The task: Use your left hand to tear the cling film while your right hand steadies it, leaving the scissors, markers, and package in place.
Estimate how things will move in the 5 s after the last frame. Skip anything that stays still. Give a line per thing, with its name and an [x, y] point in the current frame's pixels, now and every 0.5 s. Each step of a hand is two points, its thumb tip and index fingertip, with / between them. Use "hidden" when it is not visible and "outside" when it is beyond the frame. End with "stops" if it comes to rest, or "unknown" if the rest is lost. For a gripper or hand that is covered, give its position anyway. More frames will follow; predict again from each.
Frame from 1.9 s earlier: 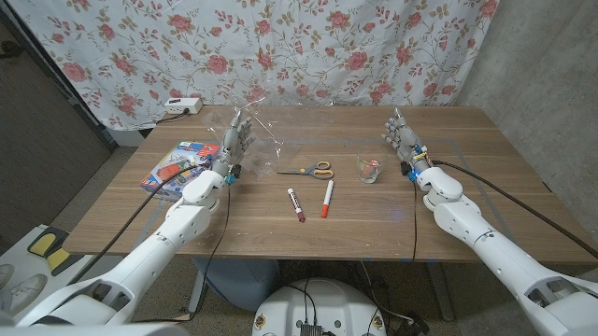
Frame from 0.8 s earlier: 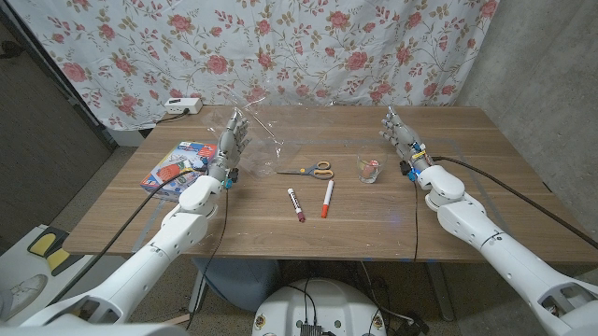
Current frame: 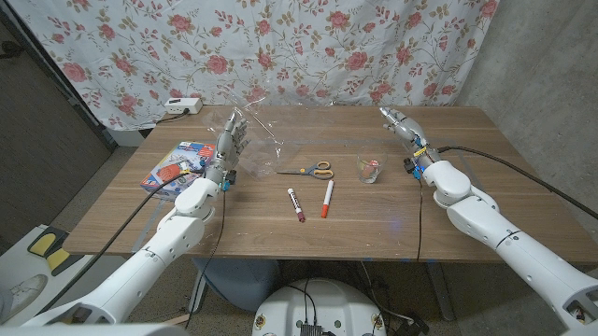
left robot hand: [234, 112]/[245, 119] [234, 111]/[245, 119] [234, 111]/[244, 119] [230, 113]/[242, 120] [227, 115]/[241, 120] [226, 116]/[240, 120] [225, 117]/[239, 119] [222, 116]/[237, 119] [221, 116]/[235, 120] [218, 117]/[232, 122] [216, 119]/[229, 123]
right robot hand: [380, 108]/[385, 111] [375, 108]/[378, 105] [369, 107]/[375, 105] [360, 113]/[366, 103] [352, 117]/[357, 103] [345, 119]/[346, 103] [338, 121]/[336, 103] [334, 123]/[333, 103] [330, 124]/[331, 104] [326, 128]/[328, 106] [322, 132]/[326, 108]

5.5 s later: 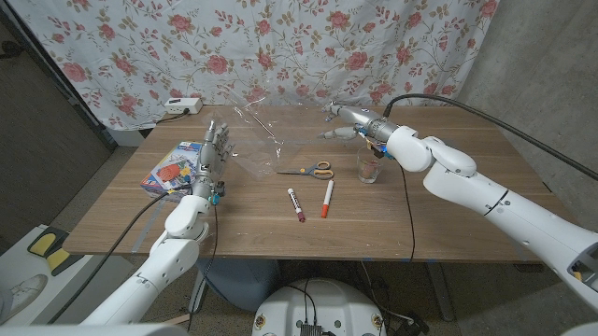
right robot hand: [318, 136]/[323, 110] [315, 140]/[319, 114] [312, 142]/[317, 116] [311, 144]/[316, 116] [309, 145]/[313, 118] [306, 147]/[310, 120] [303, 149]/[306, 123] [300, 152]/[302, 126] [298, 155]/[299, 129] [297, 159]/[295, 131] [297, 162]/[292, 134]

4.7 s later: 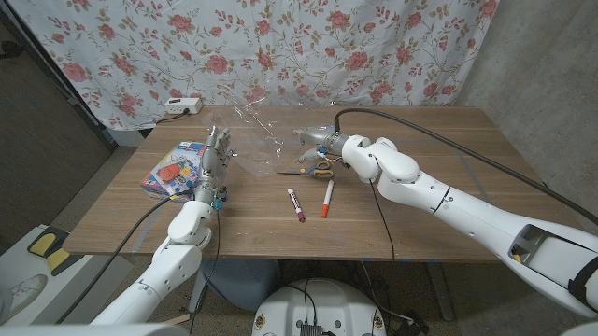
right robot hand: [297, 161]/[293, 133] [297, 163]/[292, 134] [297, 165]/[291, 137] [297, 168]/[292, 139] [297, 168]/[292, 140] [297, 169]/[291, 140] [297, 172]/[291, 142] [299, 173]/[292, 144] stops

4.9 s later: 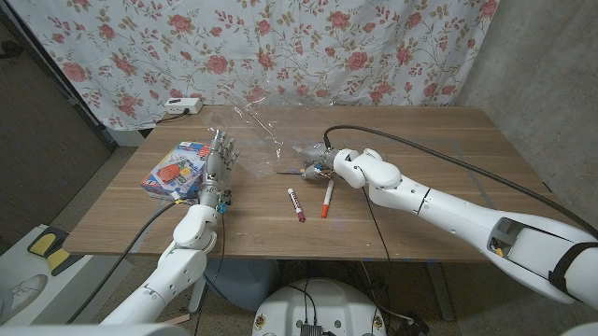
grey and yellow scissors: [311, 172] [311, 172] [311, 172] [310, 172] [309, 173] [310, 174] [312, 174] [313, 170] [313, 160] [314, 150] [314, 143]
right robot hand: [302, 175]/[293, 147] [303, 175]/[293, 149] [303, 175]/[291, 150] [302, 175]/[289, 152] [301, 176]/[288, 153] [301, 177]/[288, 154] [303, 177]/[288, 154] [305, 173]/[290, 147] [307, 165]/[293, 138] [308, 155]/[298, 129] [308, 146]/[299, 119]

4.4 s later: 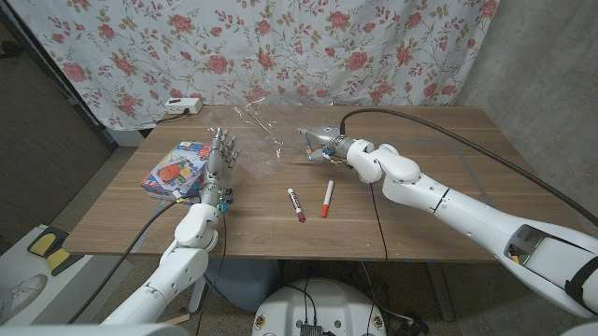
grey and yellow scissors: [314, 151] [314, 144] [315, 138] [315, 130] [313, 123] [312, 116] [312, 114] stops
left robot hand: [220, 128]/[228, 131] [221, 128]/[229, 131] [222, 129]/[231, 131] [225, 129]/[232, 131] [227, 129]/[235, 130] [229, 128]/[239, 129] [230, 126]/[242, 127] [232, 124]/[244, 125] [234, 123]/[248, 123] [243, 121]/[253, 120] [259, 125]/[266, 123]
right robot hand: [308, 157]/[298, 131] [308, 148]/[299, 121] [308, 139]/[300, 111] [308, 130]/[302, 102] [308, 120]/[306, 94] [311, 112]/[310, 87] [311, 109]/[311, 85] [310, 105]/[312, 84] [310, 103]/[312, 82] stops

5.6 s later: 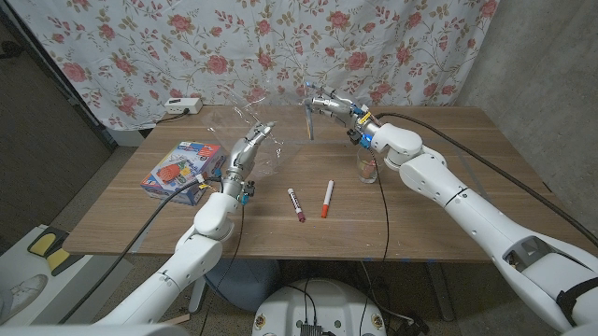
grey and yellow scissors: [308, 111] [306, 112] [304, 113] [302, 113] [301, 114] [300, 115] [299, 115] stops
left robot hand: [270, 128]/[275, 123] [276, 129]/[279, 125] [280, 131]/[283, 127] [283, 131]/[286, 127] [285, 132]/[288, 129] [288, 132]/[291, 130] [290, 133]/[294, 130] [292, 135]/[296, 132] [294, 136]/[294, 132] [294, 136]/[288, 130] [295, 136]/[286, 129]
right robot hand: [304, 103]/[306, 84] [301, 104]/[303, 85] [298, 105]/[302, 87] [297, 105]/[300, 88] [296, 106]/[299, 88] [295, 106]/[298, 88] [294, 107]/[296, 88] stops

